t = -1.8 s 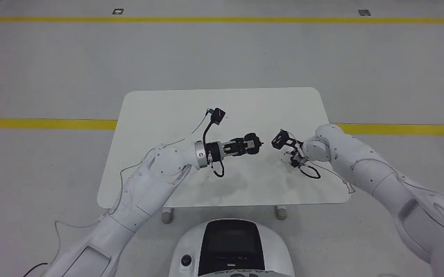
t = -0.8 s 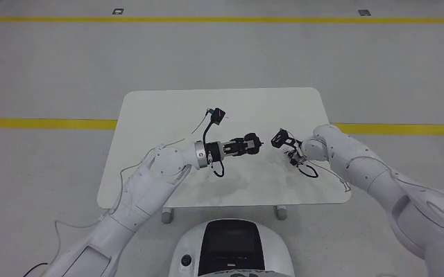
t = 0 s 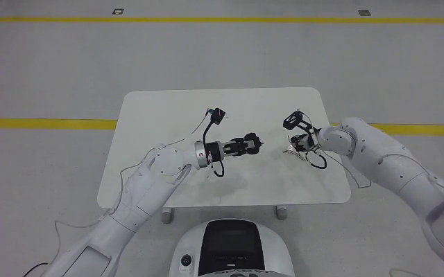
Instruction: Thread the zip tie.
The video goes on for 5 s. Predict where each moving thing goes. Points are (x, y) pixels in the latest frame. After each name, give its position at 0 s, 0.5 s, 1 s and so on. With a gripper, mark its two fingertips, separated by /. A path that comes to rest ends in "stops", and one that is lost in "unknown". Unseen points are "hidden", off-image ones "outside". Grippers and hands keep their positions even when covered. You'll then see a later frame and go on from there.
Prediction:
black zip tie: (291, 144) (291, 143) (289, 133) (287, 126) (287, 128) (288, 128) (293, 128) (297, 133) (292, 136) (288, 138) (284, 139)
robot's right gripper: (291, 146)/(291, 146) (290, 146)/(291, 146) (286, 129)/(286, 129) (286, 125)/(286, 125) (287, 125)/(287, 125) (288, 126)/(288, 126) (293, 123)/(293, 123) (295, 133)/(295, 133) (290, 137)/(290, 137) (286, 138)/(286, 138) (282, 140)/(282, 139)

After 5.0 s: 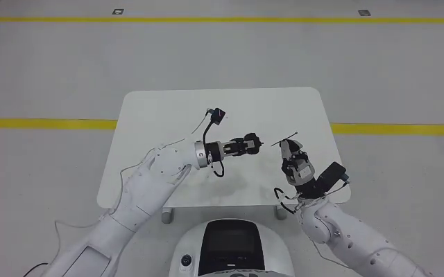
black zip tie: (284, 139) (284, 139) (283, 139) (280, 137) (279, 136) (278, 136) (277, 137) (276, 138) stops
robot's right gripper: (282, 140)/(282, 139) (282, 139)/(282, 139) (281, 138)/(281, 138) (279, 137)/(279, 137) (278, 136)/(279, 136) (277, 136)/(277, 136) (275, 136)/(276, 136) (274, 137)/(274, 137) stops

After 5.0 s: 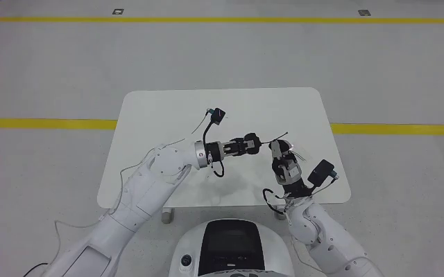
robot's right gripper: (272, 140)/(273, 140) (271, 141)/(271, 141) (271, 143)/(271, 143) (270, 144)/(271, 144) (268, 144)/(268, 144) (266, 144)/(267, 143) (268, 143)/(268, 143) (264, 159)/(285, 144) (264, 165)/(288, 147) (262, 158)/(276, 150) (267, 152)/(278, 147)

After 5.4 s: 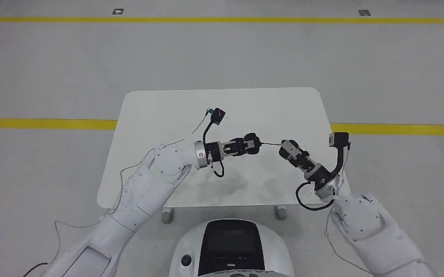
black zip tie: (273, 144) (273, 144) (273, 144) (273, 144) (274, 143) (276, 141) (278, 142) (280, 142) (277, 138) (274, 135) (273, 133)
black zip tie: (252, 145) (252, 145) (252, 145) (252, 145) (253, 145) (257, 145) (262, 149) (268, 152) (267, 150) (267, 148) (267, 146)
robot's left gripper: (260, 142)/(260, 142) (260, 142)/(260, 142) (260, 142)/(260, 142) (260, 142)/(260, 142) (260, 142)/(260, 142) (264, 142)/(264, 141) (263, 142)/(263, 142) (274, 149)/(274, 149) (276, 146)/(276, 146) (272, 142)/(272, 142) (273, 144)/(272, 144)
robot's right gripper: (283, 143)/(282, 145) (319, 146)/(295, 155) (310, 158)/(287, 165) (323, 155)/(291, 165) (324, 153)/(290, 164) (324, 153)/(290, 164) (324, 153)/(290, 164) (324, 153)/(290, 164) (324, 153)/(290, 164) (322, 153)/(287, 165) (322, 149)/(283, 160)

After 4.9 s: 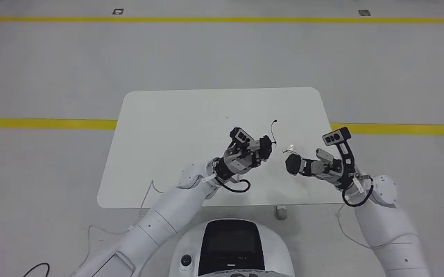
black zip tie: (272, 132) (275, 134) (278, 135) (281, 136) (281, 136) (281, 136) (280, 137) (278, 138) (280, 139) (285, 141) (287, 142)
robot's right gripper: (320, 152)/(285, 163) (324, 148)/(279, 162) (328, 144)/(278, 163) (320, 143)/(276, 163) (300, 147)/(276, 159) (295, 147)/(276, 157) (291, 147)/(277, 154) (288, 147)/(278, 152) (283, 149)/(282, 150) stops

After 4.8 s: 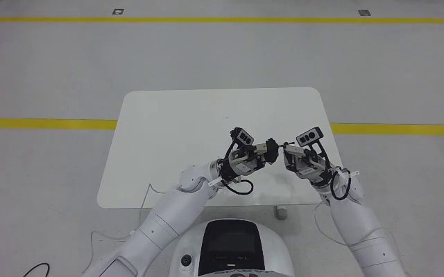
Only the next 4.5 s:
robot's right gripper: (283, 147)/(283, 147) (284, 145)/(283, 145) (284, 143)/(283, 143) (284, 142)/(283, 142) (284, 140)/(283, 141) (284, 140)/(283, 140) (283, 140)/(282, 140) (282, 139)/(281, 140) (281, 139)/(281, 140) (305, 137)/(278, 151)

